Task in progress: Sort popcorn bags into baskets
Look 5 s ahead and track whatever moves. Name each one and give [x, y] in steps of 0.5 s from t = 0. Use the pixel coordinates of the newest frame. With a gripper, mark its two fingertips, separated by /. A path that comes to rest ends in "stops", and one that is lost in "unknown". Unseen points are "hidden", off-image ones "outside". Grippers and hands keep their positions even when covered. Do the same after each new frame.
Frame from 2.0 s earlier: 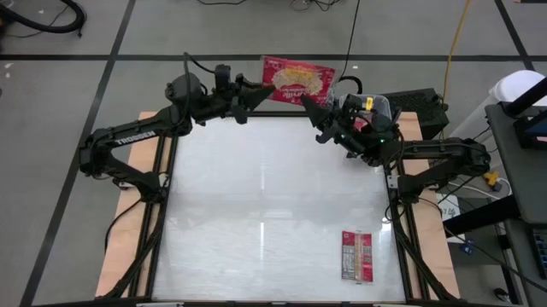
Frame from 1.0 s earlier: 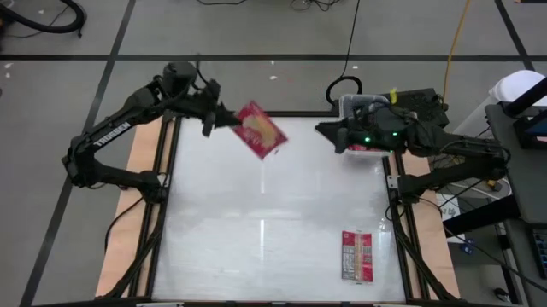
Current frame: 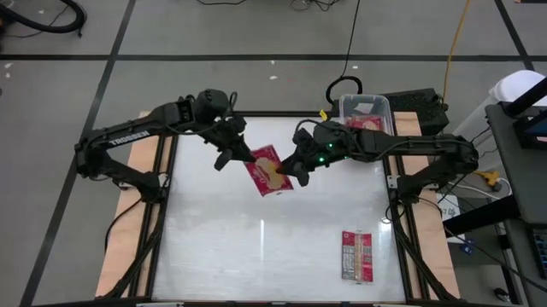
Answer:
red popcorn bag: [268, 171] [296, 155] [324, 139] [353, 125] [365, 123] [369, 128] stops
robot's left gripper: [255, 160]/[255, 161] [266, 156]/[266, 157] [271, 137]/[273, 143] [269, 130]/[273, 139] [270, 133]/[273, 139] [272, 143]/[274, 148] [271, 141]/[274, 146] [271, 141]/[274, 145] [271, 140]/[274, 145] [269, 146]/[271, 152] [258, 173]/[259, 180]
robot's right gripper: [276, 170]/[278, 165] [280, 168]/[281, 167] [302, 148]/[302, 148] [354, 126]/[354, 125] [372, 120]/[373, 120] [372, 129]/[372, 129] [374, 129]/[378, 129] [380, 127]/[389, 127] [365, 127]/[372, 127] [359, 156]/[363, 157] [336, 189]/[341, 187]

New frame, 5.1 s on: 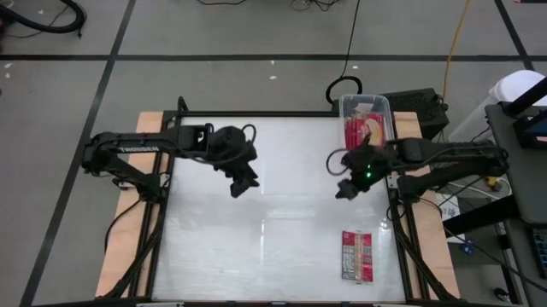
red popcorn bag: [357, 257] [357, 257] [357, 257] [357, 257] [357, 257] [356, 255] [345, 244] [319, 224] [309, 215] [306, 208] [301, 200]
robot's left gripper: [257, 177]/[258, 184] [256, 188]/[258, 195] [265, 205]/[269, 212] [274, 224]/[278, 231] [278, 226]/[283, 234] [280, 218]/[285, 225] [283, 203]/[288, 210] [285, 185]/[290, 191] [299, 198]/[305, 212] [303, 210]/[304, 213] [296, 193]/[296, 194]
robot's right gripper: [336, 196]/[341, 193] [347, 214]/[350, 209] [353, 221]/[353, 213] [351, 239]/[347, 226] [348, 241]/[345, 228] [347, 234]/[346, 229] [330, 218]/[330, 218] [316, 199]/[316, 199] [314, 194]/[314, 194] [313, 193]/[313, 193] [322, 201]/[322, 201]

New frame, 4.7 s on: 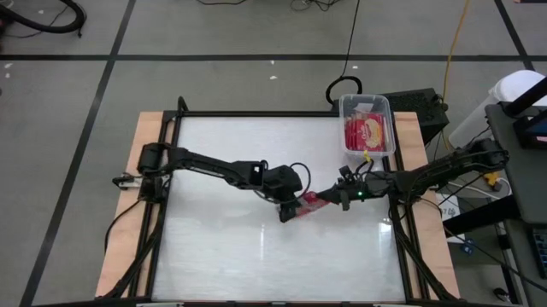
red popcorn bag: [305, 205] [298, 197] [291, 189] [285, 179] [271, 148] [276, 147] [277, 147] [281, 147] [287, 149] [295, 161] [307, 186]
robot's left gripper: [300, 204]/[300, 205] [292, 187]/[292, 189] [283, 196]/[283, 198] [283, 178]/[282, 179] [269, 151]/[269, 152] [274, 146]/[274, 148] [276, 148]/[276, 150] [278, 148]/[278, 149] [270, 137]/[273, 150] [248, 123]/[255, 132] [256, 140]/[259, 143]
robot's right gripper: [315, 197]/[315, 197] [325, 201]/[324, 202] [327, 193]/[325, 198] [308, 186]/[306, 192] [310, 156]/[308, 162] [301, 156]/[299, 162] [299, 149]/[296, 156] [298, 147]/[298, 148] [307, 131]/[307, 131] [311, 152]/[311, 152] [320, 171]/[320, 171]

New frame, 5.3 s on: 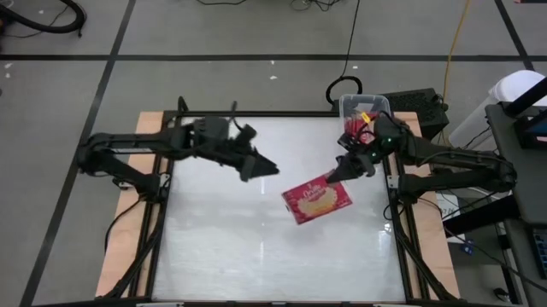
red popcorn bag: [317, 198] [325, 206] [333, 209] [333, 203] [326, 195] [320, 191] [313, 179] [306, 144] [304, 123] [310, 122] [317, 122]
robot's left gripper: [275, 165]/[278, 171] [302, 195]/[303, 201] [316, 203]/[316, 206] [318, 196]/[319, 200] [317, 180]/[317, 185] [312, 183]/[310, 189] [307, 174]/[307, 175] [292, 141]/[292, 141] [297, 115]/[297, 115] [303, 121]/[304, 121] [309, 121]/[309, 121]
robot's right gripper: [327, 180]/[327, 180] [332, 185]/[332, 185] [334, 189]/[334, 189] [330, 186]/[330, 186] [324, 179]/[324, 179] [319, 171]/[319, 171] [315, 154]/[314, 154] [329, 125]/[330, 126] [323, 128]/[324, 127] [325, 119]/[325, 118] [325, 123]/[325, 123]

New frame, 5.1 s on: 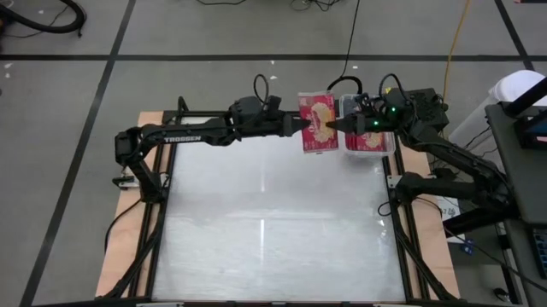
red popcorn bag: [318, 122] [336, 116] [353, 116] [371, 120] [383, 123] [385, 124] [387, 125] [374, 120] [368, 125] [366, 130] [364, 131]
robot's left gripper: [308, 121]/[309, 121] [299, 116]/[304, 115] [270, 114]/[274, 116] [261, 115]/[265, 118] [261, 119]/[265, 122] stops
robot's right gripper: [326, 123]/[326, 123] [343, 116]/[343, 116] [366, 121]/[366, 121] [381, 121]/[381, 121] [386, 120]/[387, 120] [388, 119]/[395, 119] [394, 123]/[395, 123] [382, 114]/[382, 114] [376, 119]/[376, 119] [380, 127]/[383, 127] [373, 117]/[378, 117]

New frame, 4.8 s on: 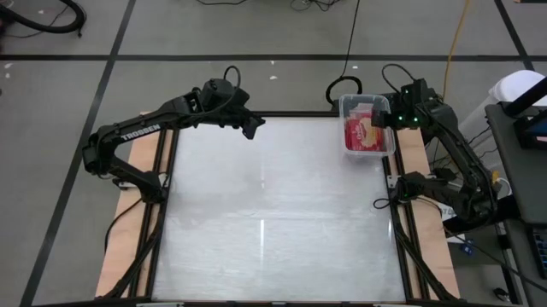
robot's left gripper: [261, 118]/[265, 121] [259, 122]/[262, 126] [260, 124]/[260, 124] [269, 143]/[269, 144] [247, 161]/[247, 161] [252, 168]/[252, 168] [239, 174]/[239, 174] [233, 176]/[233, 176] stops
robot's right gripper: [375, 121]/[382, 122] [372, 113]/[372, 113] [366, 110]/[366, 110] [347, 128]/[347, 128] [347, 145]/[347, 145] [350, 154]/[350, 154] [352, 159]/[352, 159] [349, 159]/[349, 159] [345, 161]/[345, 161] [343, 177]/[343, 177] [342, 179]/[342, 179]

